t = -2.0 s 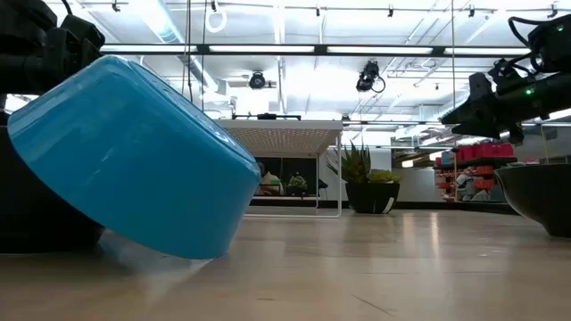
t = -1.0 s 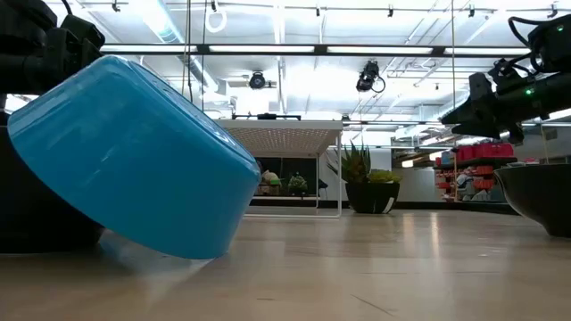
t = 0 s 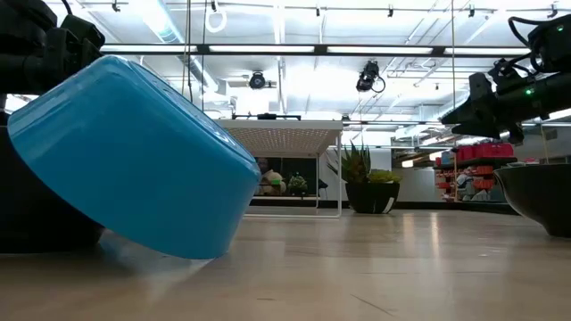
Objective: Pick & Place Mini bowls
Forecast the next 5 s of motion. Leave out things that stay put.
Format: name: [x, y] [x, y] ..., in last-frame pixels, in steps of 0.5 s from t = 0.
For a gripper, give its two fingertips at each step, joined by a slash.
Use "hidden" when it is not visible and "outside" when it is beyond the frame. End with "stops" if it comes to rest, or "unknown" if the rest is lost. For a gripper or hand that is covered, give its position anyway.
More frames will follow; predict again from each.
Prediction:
robot's right gripper: [441, 123]/[451, 131] [441, 123]/[451, 131] [441, 123]/[451, 131] [441, 123]/[451, 131] [441, 121]/[451, 130] [437, 80]/[445, 92] [415, 54]/[418, 67] [400, 16]/[398, 33] outside/[403, 25] outside/[429, 37] outside/[462, 37]

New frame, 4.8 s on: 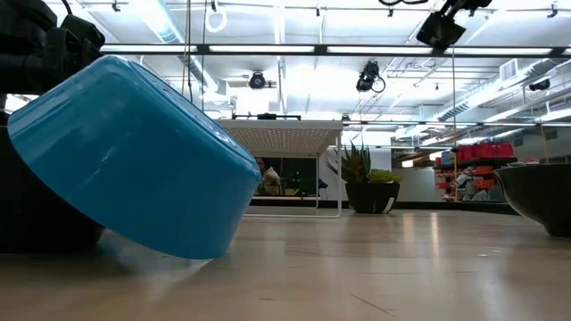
robot's right gripper: outside/[451, 42] outside/[487, 60] outside/[531, 86] outside/[564, 123] outside outside outside outside outside outside outside

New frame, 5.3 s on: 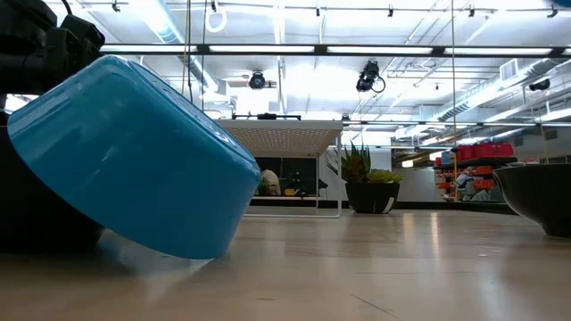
small blue bowl: [564, 1] [393, 7] [330, 2] hidden hidden hidden hidden hidden hidden hidden hidden
robot's left gripper: [162, 92]/[150, 77] [162, 92]/[150, 77] [162, 92]/[150, 77] [162, 91]/[150, 76] [162, 82]/[150, 61] [172, 13]/outside outside outside outside outside outside

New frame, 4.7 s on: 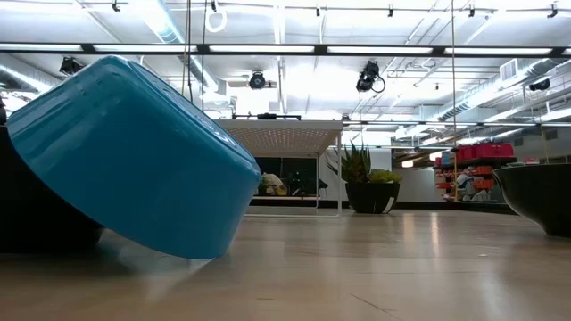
small blue bowl: hidden hidden hidden hidden [242, 36] [242, 72] [260, 91] [269, 115] [275, 127] hidden hidden
robot's left gripper: outside outside outside outside [247, 5]/[247, 5] [253, 51]/[253, 51] [276, 73]/[276, 73] [285, 101]/[285, 101] [290, 117]/[290, 117] [290, 121]/[292, 120] [286, 122]/[296, 120]

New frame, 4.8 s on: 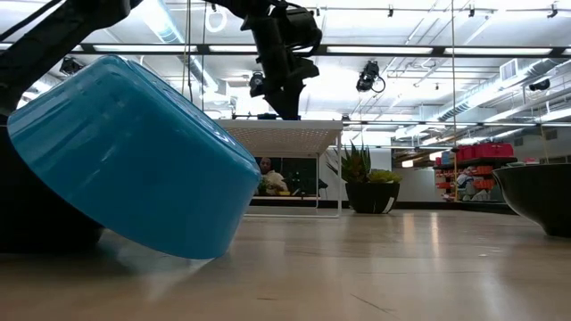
robot's left gripper: [288, 121]/[294, 120] [287, 122]/[299, 118] [276, 91]/[284, 80] [261, 64]/[260, 42] [259, 60]/[253, 26] [209, 53]/[187, 16] [152, 91]/[124, 48] [118, 121]/[90, 78] [115, 149]/[85, 112] [119, 163]/[88, 131] [113, 169]/[85, 133]

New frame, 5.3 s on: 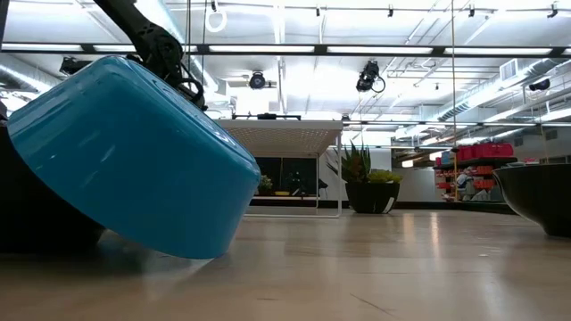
small blue bowl: hidden hidden hidden hidden [71, 125] [131, 73] [210, 32] [258, 7] hidden hidden hidden
robot's left gripper: [102, 172]/[75, 134] [85, 171]/[63, 139] [72, 162]/[53, 132] [75, 147]/[58, 117] [95, 114]/[76, 82] [141, 72]/[118, 42] [217, 17]/outside outside outside outside outside

